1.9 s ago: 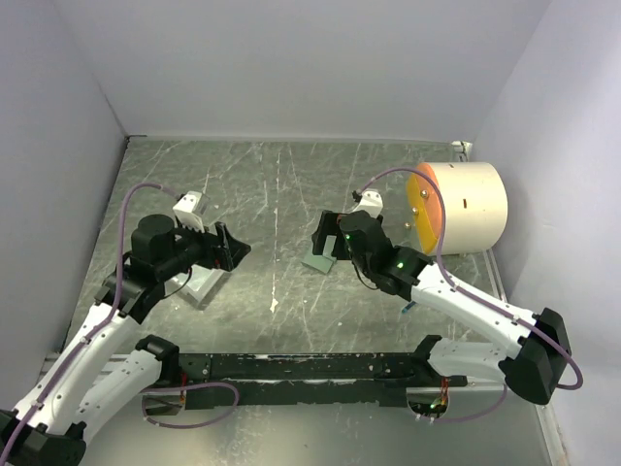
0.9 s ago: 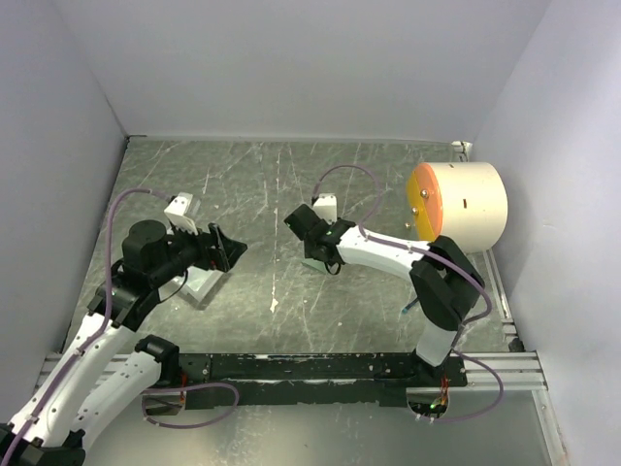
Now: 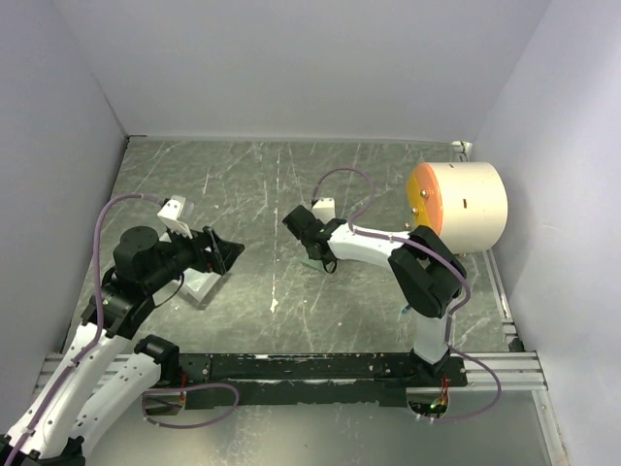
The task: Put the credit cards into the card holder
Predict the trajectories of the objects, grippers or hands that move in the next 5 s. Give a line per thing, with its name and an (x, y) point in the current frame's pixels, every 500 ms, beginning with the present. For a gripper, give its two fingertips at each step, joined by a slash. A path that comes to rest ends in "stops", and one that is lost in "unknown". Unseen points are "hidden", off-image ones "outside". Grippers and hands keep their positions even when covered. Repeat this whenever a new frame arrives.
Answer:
green card holder with blue sleeves: (321, 255) (319, 259) (306, 276) (298, 279) (299, 285) (308, 287) (315, 287) (319, 288) (324, 288) (329, 288) (332, 288)
robot's left gripper: (217, 237)/(242, 244) (226, 247)/(247, 248) (244, 264)/(258, 262) (257, 273)/(271, 271) (266, 274)/(279, 272) (271, 281)/(283, 279) (274, 285)/(284, 284) (284, 286)/(294, 285) (296, 285)/(303, 284) (304, 284)/(309, 283) (307, 288)/(311, 287)
robot's right gripper: (322, 251)/(331, 251) (326, 258)/(328, 258) (313, 275)/(315, 275) (305, 268)/(307, 267) (318, 266)/(320, 266) (349, 276)/(350, 276) (357, 282)/(358, 283) (359, 287)/(361, 287) stops

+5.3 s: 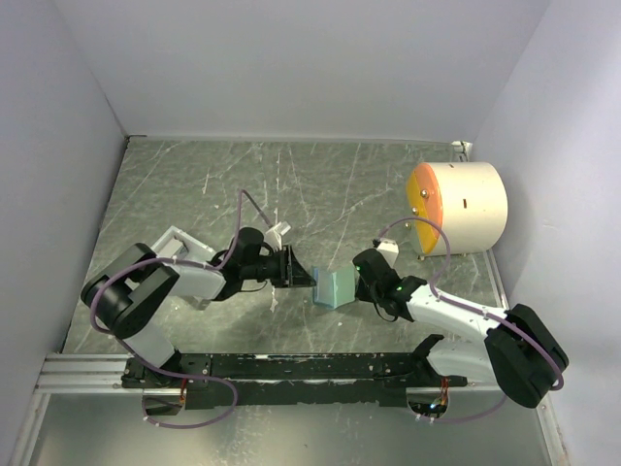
green card holder with blue sleeves: (334, 288) (336, 289) (316, 290) (306, 291) (311, 291) (312, 291) (314, 291) (316, 291) stops
robot's left gripper: (312, 285)/(316, 284) (314, 292)/(319, 292) (303, 279)/(303, 279) (289, 287)/(292, 287) (318, 278)/(320, 279) (328, 279)/(330, 279) (322, 279)/(327, 279) (295, 271)/(303, 271) (284, 292)/(293, 291) (284, 296)/(294, 294) (299, 291)/(304, 290)
robot's right gripper: (358, 288)/(360, 288) (358, 288)/(360, 288) (333, 282)/(335, 282) (341, 282)/(343, 282) (347, 287)/(349, 287) (333, 277)/(344, 278) (324, 284)/(334, 285) (331, 293)/(339, 294) stops

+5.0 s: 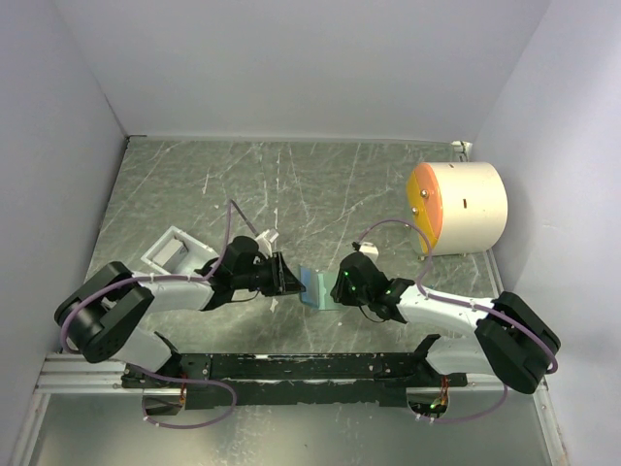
robot's left gripper: (300, 290)/(304, 289) (301, 291)/(301, 291) (299, 293)/(299, 293) (296, 294)/(296, 294) stops
robot's right gripper: (332, 292)/(340, 293) (330, 291)/(340, 292) (308, 283)/(328, 285) (303, 285)/(324, 286) (300, 285)/(323, 286) (313, 288)/(336, 289) (334, 290)/(346, 290) (303, 276)/(312, 276) (300, 290)/(315, 290) (298, 295)/(316, 294) (306, 296)/(320, 296)

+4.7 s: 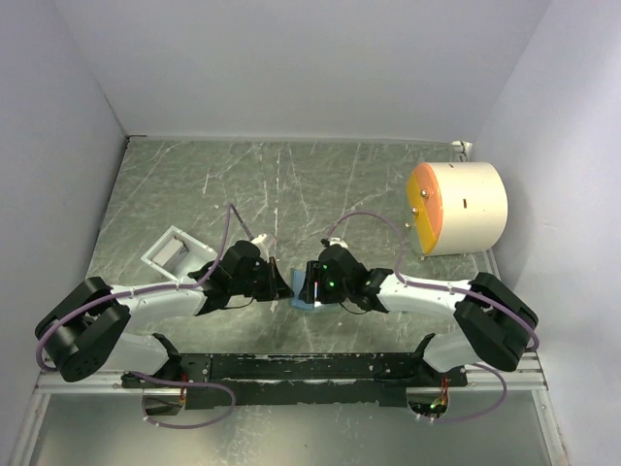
green card holder with blue sleeves: (316, 290) (315, 290) (318, 290) (318, 290) (305, 287) (301, 290) (305, 292) stops
robot's right gripper: (300, 296)/(317, 295) (310, 296)/(320, 295) (311, 295)/(319, 295) (312, 296)/(320, 296) (306, 289)/(315, 288) (295, 290)/(302, 289) (295, 290)/(301, 290) (296, 291)/(302, 291) (296, 291)/(302, 291) (305, 292)/(314, 292) (296, 287)/(315, 286)

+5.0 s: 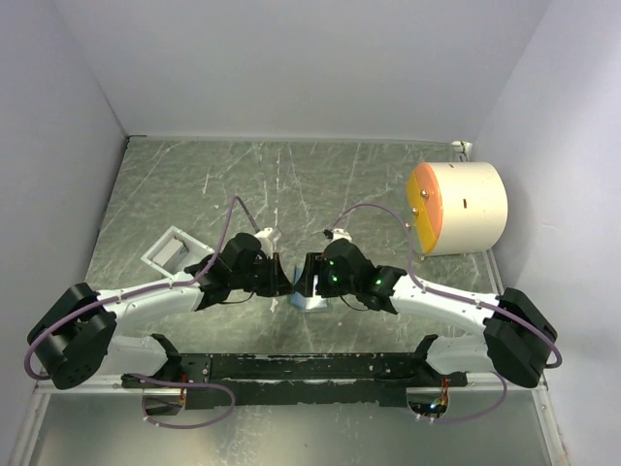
robot's left gripper: (294, 290)/(294, 290) (293, 290)/(293, 290) (293, 289)/(293, 289) (293, 292)/(293, 292) (292, 292)/(292, 292) (287, 294)/(287, 294) (281, 295)/(286, 295) (287, 291)/(287, 291) (289, 287)/(289, 287) (295, 289)/(295, 289) (296, 290)/(296, 290)
robot's right gripper: (296, 287)/(316, 286) (297, 288)/(318, 288) (305, 290)/(326, 290) (315, 288)/(336, 287) (304, 292)/(316, 292) (305, 292)/(313, 292) (309, 289)/(319, 289) (311, 290)/(320, 290) (310, 290)/(316, 289) (306, 294)/(311, 293) (303, 294)/(308, 294)

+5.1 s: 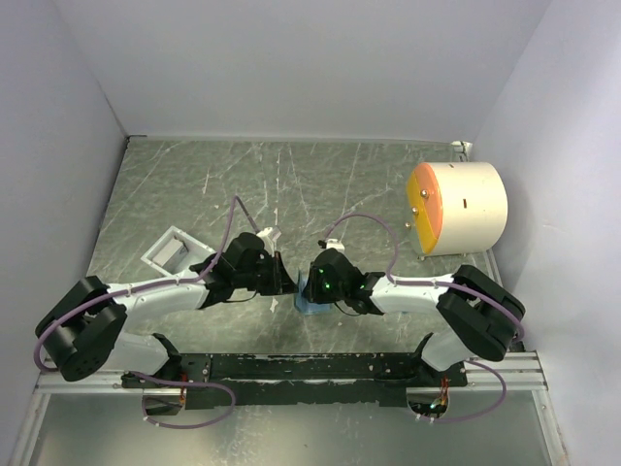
robot's right gripper: (303, 294)/(308, 294) (303, 294)/(308, 294) (301, 294)/(306, 293) (299, 294)/(304, 294) (297, 295)/(302, 294) (303, 293)/(314, 292) (295, 293)/(311, 291) (291, 300)/(305, 299) (295, 300)/(305, 299) (307, 298)/(319, 297) (310, 286)/(321, 286)

